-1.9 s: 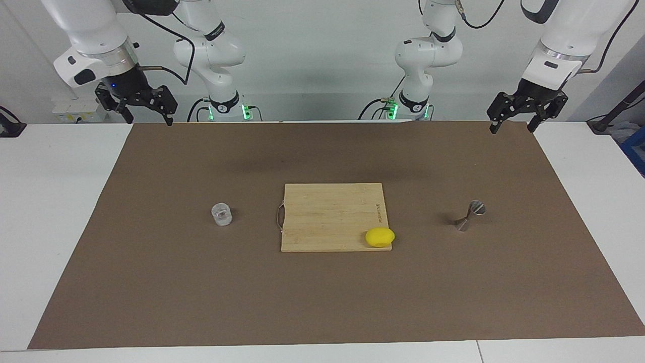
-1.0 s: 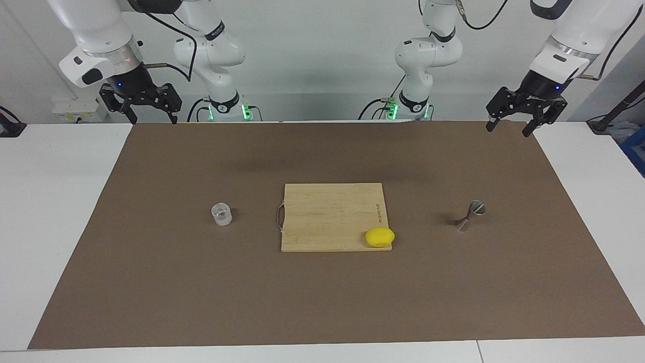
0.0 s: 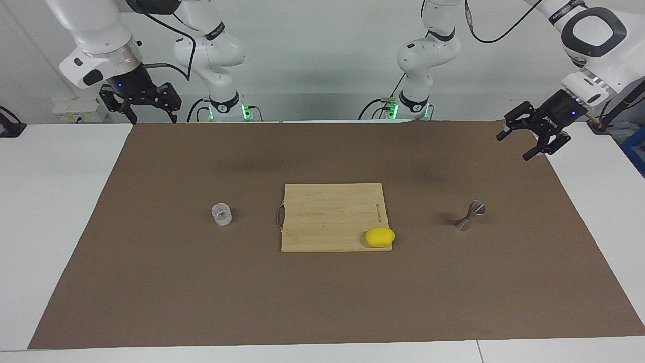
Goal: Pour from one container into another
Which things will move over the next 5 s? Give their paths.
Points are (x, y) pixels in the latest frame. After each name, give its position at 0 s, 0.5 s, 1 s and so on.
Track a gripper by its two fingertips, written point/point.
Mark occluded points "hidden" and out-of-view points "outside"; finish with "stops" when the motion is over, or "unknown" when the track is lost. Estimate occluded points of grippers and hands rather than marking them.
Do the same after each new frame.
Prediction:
robot's left gripper: (500, 140)/(524, 158) (503, 155)/(523, 178) (494, 164)/(509, 192) (495, 165)/(510, 194) (484, 182)/(498, 209) (482, 194)/(495, 220) (473, 196)/(488, 222) (472, 198)/(487, 223) (471, 198)/(486, 222) (470, 200)/(483, 221) (471, 203)/(481, 219)
robot's right gripper: (136, 121)/(173, 120) (134, 117)/(169, 120) (165, 144)/(174, 159) (179, 182)/(171, 205) (199, 194)/(187, 219) (210, 199)/(201, 224) (221, 202)/(213, 227) (226, 202)/(219, 226) (228, 202)/(221, 225) stops

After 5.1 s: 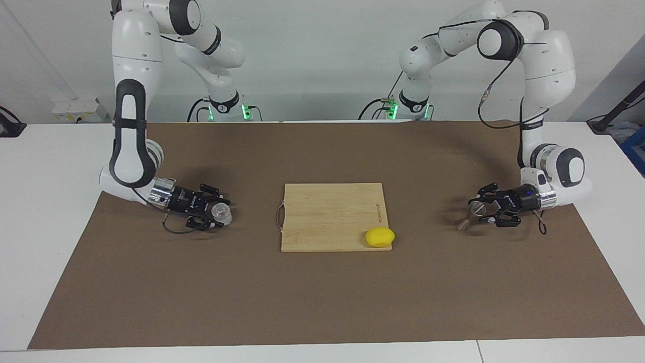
small clear glass cup: (222, 214) (223, 213) (223, 213) (230, 208) (234, 203) (233, 201) (232, 200) (240, 197) (256, 195) (271, 192) (284, 190)
metal jigger: (471, 216) (471, 216) (467, 213) (427, 203) (395, 196) (370, 197) (347, 201) (335, 204) (330, 205) (325, 207) (322, 208)
robot's left gripper: (471, 204)/(480, 218) (471, 204)/(479, 218) (461, 197)/(467, 211) (423, 191)/(426, 205) (402, 179)/(405, 193) (370, 183)/(373, 198) (346, 189)/(350, 203) (324, 191)/(328, 204) (318, 193)/(322, 207) (320, 195)/(324, 209) (323, 191)/(331, 215)
robot's right gripper: (230, 206)/(225, 225) (231, 209)/(227, 222) (230, 211)/(226, 224) (237, 207)/(232, 221) (244, 198)/(239, 213) (242, 199)/(237, 213) (241, 199)/(235, 213) (251, 193)/(246, 207) (265, 189)/(262, 204) (275, 191)/(272, 205) (290, 190)/(288, 204)

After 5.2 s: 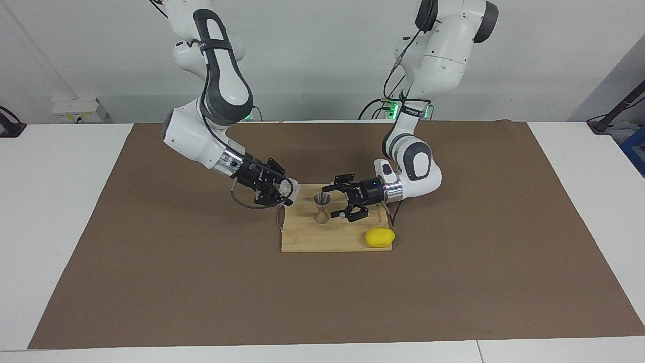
small clear glass cup: (289, 190) (296, 189) (301, 189) (306, 189) (308, 189) stops
robot's left gripper: (324, 192)/(332, 215) (327, 191)/(335, 215) (337, 191)/(346, 215) (369, 189)/(379, 213) (404, 180)/(416, 202) (425, 169)/(436, 190) (454, 148)/(464, 169) (486, 137)/(500, 164) (500, 133)/(521, 158) (511, 125)/(537, 146) (520, 119)/(551, 132)
robot's right gripper: (294, 190)/(292, 203) (301, 189)/(300, 203) (304, 190)/(301, 203) (307, 191)/(305, 204) (309, 191)/(307, 203) (307, 192)/(305, 205) (305, 195)/(303, 207) (305, 196)/(304, 209) (310, 195)/(309, 207) stops

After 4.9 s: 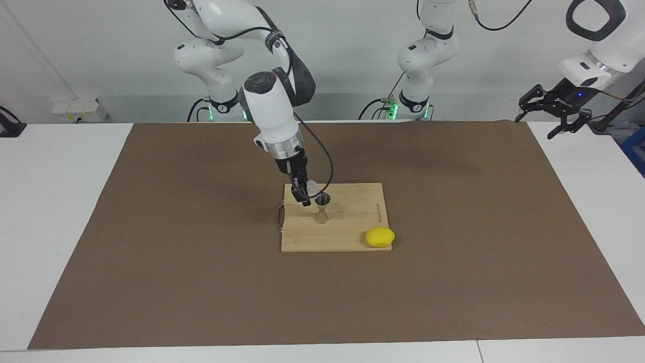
small clear glass cup: (311, 189) (313, 189) (314, 189) (315, 188) (317, 188) (296, 191) (270, 195) (225, 198) (214, 203) (208, 211) (216, 213)
robot's left gripper: (518, 121)/(548, 137) (515, 120)/(548, 130) (488, 127)/(522, 132) (487, 128)/(520, 130) (488, 128)/(522, 129) (488, 127)/(521, 128) (496, 129)/(529, 128) (488, 137)/(520, 138) (481, 130)/(514, 129) (484, 131)/(517, 130) (485, 136)/(517, 134)
robot's right gripper: (307, 193)/(307, 205) (308, 192)/(309, 204) (308, 192)/(309, 204) (312, 191)/(312, 203) (317, 189)/(316, 202) (299, 191)/(296, 205) (265, 195)/(260, 210) (233, 196)/(228, 210) (222, 203)/(216, 216) (217, 210)/(211, 223) (224, 212)/(219, 225)

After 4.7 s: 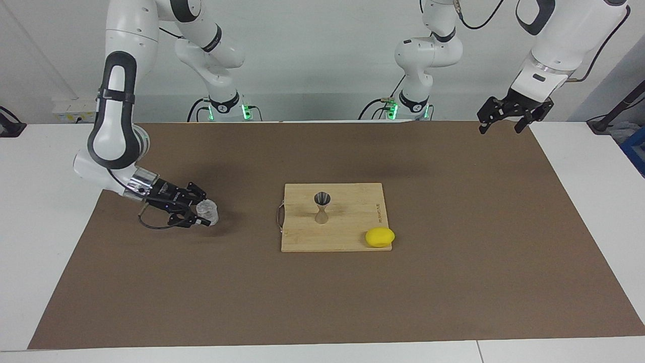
small clear glass cup: (208, 212) (223, 214) (228, 215) (228, 215) (226, 217) stops
robot's right gripper: (217, 211)/(212, 224) (233, 211)/(229, 224) (238, 212)/(233, 226) (237, 213)/(232, 227) (232, 214)/(227, 228) (231, 215)/(226, 228) (231, 213)/(225, 230) (230, 210)/(221, 232) (225, 203)/(216, 226) (204, 185)/(198, 207) (179, 186)/(193, 202)

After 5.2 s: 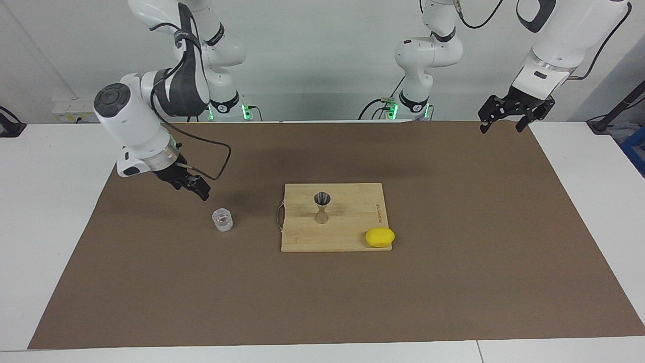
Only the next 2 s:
robot's right gripper: (180, 188)/(204, 198) (157, 165)/(189, 172) (142, 129)/(176, 136) (143, 132)/(178, 138) (128, 130)/(165, 134)

